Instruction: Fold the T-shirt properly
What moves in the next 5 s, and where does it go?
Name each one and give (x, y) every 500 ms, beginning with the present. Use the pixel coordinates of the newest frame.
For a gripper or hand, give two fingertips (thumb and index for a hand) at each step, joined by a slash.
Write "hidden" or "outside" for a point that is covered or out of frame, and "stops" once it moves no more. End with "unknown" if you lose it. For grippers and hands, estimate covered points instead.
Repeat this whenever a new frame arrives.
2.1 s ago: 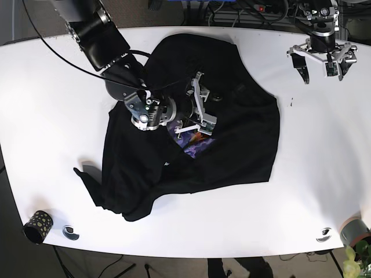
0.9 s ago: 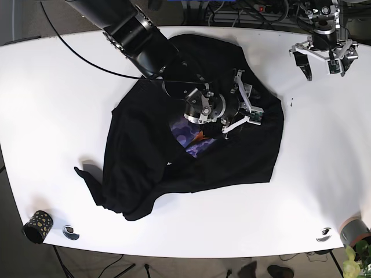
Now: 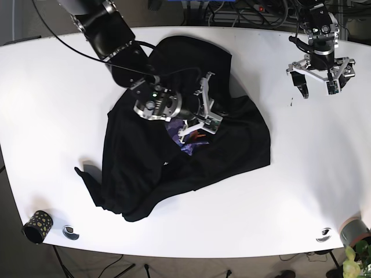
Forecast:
black T-shirt: (175, 129) (161, 137) (155, 145) stops
robot's left gripper: (338, 88)/(309, 92) (322, 102)/(291, 101) (319, 109)/(288, 109) (317, 107)/(287, 107) (320, 106)/(290, 105) stops
robot's right gripper: (219, 118)/(219, 119) (174, 137)/(173, 138) (158, 161)/(157, 161) (172, 148)/(170, 149) (181, 133)/(164, 147) (177, 131)/(160, 146) (189, 134)/(173, 153) (189, 136)/(175, 156) (196, 137)/(183, 156) (189, 146)/(188, 147) (187, 171)/(185, 173)

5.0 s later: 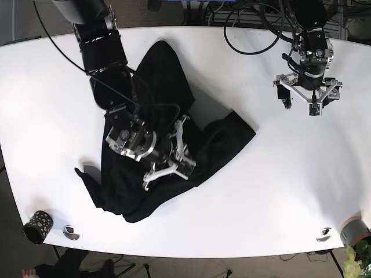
black T-shirt: (155, 142) (154, 183) (151, 214) (156, 224) (159, 223) (157, 224) (159, 224) (164, 223) (169, 221) (219, 222) (268, 226)
human hand: (23, 270)/(30, 269) (15, 258)/(19, 255) outside outside outside outside outside outside outside outside outside
robot's left gripper: (321, 108)/(291, 107) (312, 120)/(282, 118) (281, 133)/(250, 126) (239, 162)/(205, 149) (214, 163)/(180, 149) (181, 151)/(151, 136) (182, 160)/(159, 149) (180, 165)/(179, 165) (242, 205)/(242, 204) (308, 268)/(306, 268) outside
robot's right gripper: (187, 171)/(185, 173) (171, 273)/(169, 275) outside outside outside outside outside outside outside outside outside

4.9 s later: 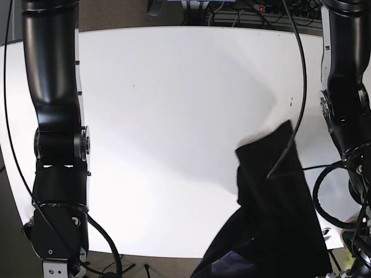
black T-shirt: (268, 223) (270, 237) (226, 211) (213, 184) (209, 161) (212, 141) (220, 126) (224, 123) (224, 123) (224, 121) (225, 119)
robot's left gripper: outside outside (299, 232)/(298, 231) (284, 155)/(283, 155) (276, 102)/(275, 101) (278, 67)/(278, 66) (277, 31)/(276, 31) (306, 50)/(285, 45) (370, 106)/(351, 103) (370, 146)/(354, 148) (348, 153)/(333, 156)
robot's right gripper: outside outside (112, 273)/(110, 274) (101, 206)/(99, 207) (95, 151)/(93, 152) (96, 121)/(94, 121) (98, 110)/(96, 110) (99, 109)/(97, 110) (98, 114)/(96, 114) (101, 116)/(99, 116) (100, 119)/(99, 119)

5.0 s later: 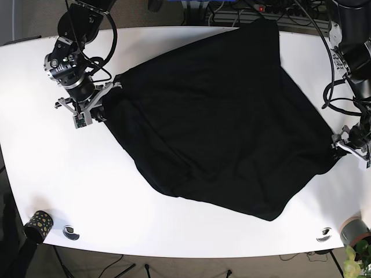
black T-shirt: (225, 119) (225, 119) (224, 119) (227, 125) (232, 131) (231, 120) (225, 115) stops
robot's left gripper: (348, 153)/(333, 156) (353, 142)/(338, 146) (328, 153)/(313, 156) (322, 149)/(321, 149) (342, 122)/(341, 122) (336, 101)/(335, 101) (335, 102)/(334, 102) (329, 105)/(328, 105) stops
robot's right gripper: (100, 119)/(99, 119) (102, 118)/(101, 118) (102, 118)/(101, 118) (102, 127)/(100, 128) (90, 169)/(89, 169) (96, 160)/(88, 161) (114, 118)/(96, 119) (127, 92)/(108, 95) (146, 120)/(124, 130) (173, 121)/(155, 141) (179, 111)/(163, 132)

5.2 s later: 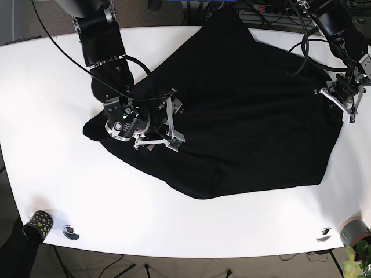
black T-shirt: (223, 113) (222, 114) (219, 117) (213, 120) (207, 123) (205, 124) (205, 124) (204, 123) (204, 122) (200, 131) (193, 147)
robot's left gripper: (329, 105)/(328, 105) (329, 105)/(328, 105) (329, 105)/(328, 106) (329, 105)/(328, 105) (325, 107)/(324, 107) (325, 107)/(324, 107) (325, 107)/(324, 107) (325, 107)/(324, 107) (325, 107)/(324, 107) (329, 124)/(328, 124) (308, 162)/(307, 161)
robot's right gripper: (178, 112)/(163, 132) (168, 114)/(166, 116) (134, 119)/(133, 120) (83, 97)/(83, 97) (71, 72)/(70, 72) (83, 77)/(59, 75) (92, 88)/(72, 83) (99, 94)/(80, 89) (98, 91)/(94, 90) (81, 87)/(79, 87) (85, 118)/(83, 118)

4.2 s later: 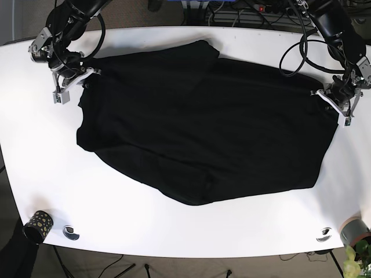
black T-shirt: (203, 121) (197, 137) (191, 154) (188, 177) (193, 212) (197, 246) (186, 181) (191, 155) (193, 142) (194, 138) (194, 137)
robot's left gripper: (325, 107)/(324, 107) (316, 135)/(315, 135) (306, 176)/(305, 176) (313, 239)/(312, 239) outside outside (333, 192)/(332, 192) (331, 131)/(330, 131) (329, 104)/(328, 104) (321, 93)/(320, 93) (319, 90)/(318, 90)
robot's right gripper: (90, 85)/(88, 85) (81, 94)/(79, 95) (78, 137)/(76, 137) (65, 195)/(63, 195) outside (59, 241)/(57, 242) (81, 153)/(80, 153) (84, 122)/(82, 122) (86, 107)/(83, 107) (88, 94)/(73, 96) (119, 76)/(101, 83)

